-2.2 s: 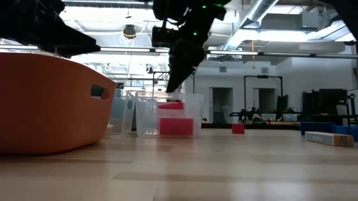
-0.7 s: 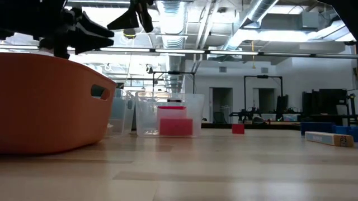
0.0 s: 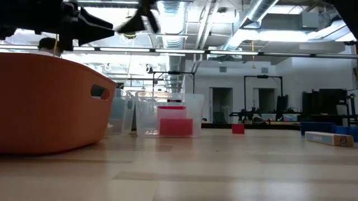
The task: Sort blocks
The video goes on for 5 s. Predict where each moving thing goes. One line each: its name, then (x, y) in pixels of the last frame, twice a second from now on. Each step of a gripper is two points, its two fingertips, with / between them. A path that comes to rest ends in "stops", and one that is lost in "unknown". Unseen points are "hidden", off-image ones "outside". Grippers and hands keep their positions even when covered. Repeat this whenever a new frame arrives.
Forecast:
robot's left gripper: (113, 25)/(114, 32) (109, 22)/(108, 22) (107, 18)/(106, 16) (102, 6)/(101, 7) outside/(99, 5) (105, 3)/(101, 10) (106, 6)/(101, 6) (103, 13)/(94, 9) (100, 23)/(88, 18) (99, 29)/(86, 25) (99, 30)/(86, 26)
robot's right gripper: outside/(109, 9) outside outside outside outside outside (141, 15)/(147, 23) (223, 75)/(228, 75) (279, 103)/(283, 100) (314, 114)/(318, 107) (315, 131)/(320, 126)

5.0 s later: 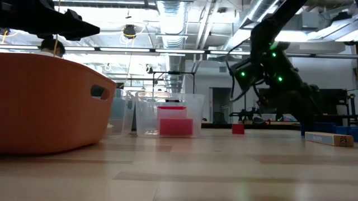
robot's left gripper: (99, 30)/(86, 26) (99, 29)/(86, 26) (99, 29)/(86, 26) (99, 31)/(86, 28) (99, 34)/(86, 31) (113, 19)/(111, 25) (126, 15)/(124, 22) (141, 13)/(139, 17) (146, 14)/(145, 15) (145, 7)/(144, 6) outside
robot's right gripper: (315, 131)/(320, 126) (315, 138)/(316, 136) (309, 128)/(309, 128) (278, 109)/(279, 109) (231, 85)/(233, 86) (170, 14)/(171, 17) outside outside outside outside outside

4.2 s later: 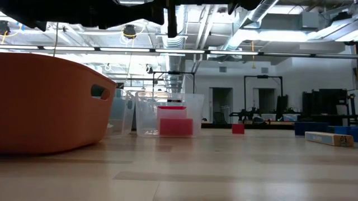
dark blue rectangular block: (312, 129) (312, 129) (312, 129) (312, 129) (312, 129) (312, 129) (312, 129) (310, 129) (289, 118) (240, 90) (179, 56)
robot's left gripper: (146, 13)/(145, 13) (144, 5)/(144, 3) (144, 1)/outside (146, 8)/outside (126, 43)/(115, 35) (101, 74)/(87, 67) (89, 84)/(70, 78) (89, 79)/(70, 72) (88, 79)/(69, 72) (88, 82)/(71, 76) (83, 71)/(70, 67)
robot's right gripper: outside outside/(126, 0) outside (124, 1)/(125, 4) (180, 44)/(181, 46) (266, 95)/(272, 91) (300, 119)/(308, 113) (312, 136)/(318, 132) (295, 128)/(295, 128) (232, 94)/(232, 95) (180, 47)/(181, 48)

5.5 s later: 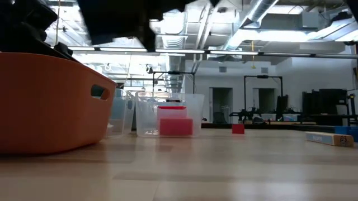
blue block: (355, 134) (355, 134) (355, 134) (355, 134) (355, 134) (356, 134) (331, 119) (199, 56) (87, 50) (63, 53) hidden
robot's left gripper: (84, 67)/(71, 62) (84, 66)/(71, 61) (83, 66)/(70, 62) (83, 66)/(69, 61) (83, 66)/(69, 62) (81, 67)/(67, 62) (82, 66)/(67, 61) (82, 65)/(67, 60) (84, 64)/(73, 60) (83, 61)/(71, 56) (80, 61)/(66, 55)
robot's right gripper: (88, 15)/(89, 18) (49, 25)/(63, 45) (211, 66)/(218, 68) (338, 114)/(344, 111) (351, 125)/(351, 120) outside (353, 135)/(353, 135) (188, 33)/(189, 38) (62, 22)/(67, 32) (106, 13)/(120, 38) (230, 101)/(239, 100)

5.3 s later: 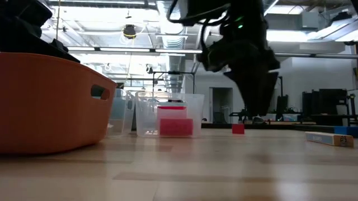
printed wooden block: (329, 139) (330, 139) (330, 140) (328, 135) (313, 112) (189, 55) (106, 73) (108, 105) (109, 130) stops
robot's right gripper: (255, 116)/(261, 112) (298, 102)/(311, 102) (296, 138)/(319, 136) (308, 143)/(319, 142) (294, 113)/(294, 113) (181, 52)/(181, 52) (101, 69)/(101, 69) (85, 75)/(96, 82) (168, 73)/(176, 72) (240, 85)/(244, 81) (320, 113)/(320, 109)

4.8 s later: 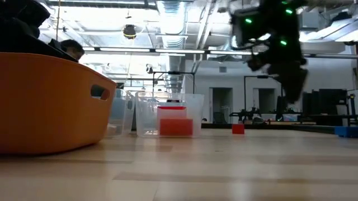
blue toy brick: (347, 132) (347, 132) (347, 132) (350, 132) (352, 132) (354, 132) (354, 133) (355, 133) (338, 131) (225, 73) (136, 57)
robot's left gripper: (77, 63)/(63, 58) (78, 59)/(65, 54) (78, 62)/(64, 58) (77, 66)/(63, 61) (77, 65)/(63, 61) (77, 65)/(63, 60) (75, 64)/(61, 59) (75, 62)/(60, 57) (73, 60)/(57, 55) (74, 62)/(59, 58) (77, 55)/(65, 49)
robot's right gripper: (290, 103)/(292, 99) (342, 118)/(336, 113) outside/(351, 121) outside/(356, 125) (343, 137)/(332, 134) (347, 124)/(337, 120) outside outside (344, 139)/(341, 137) (225, 78)/(226, 80) (118, 12)/(120, 19)

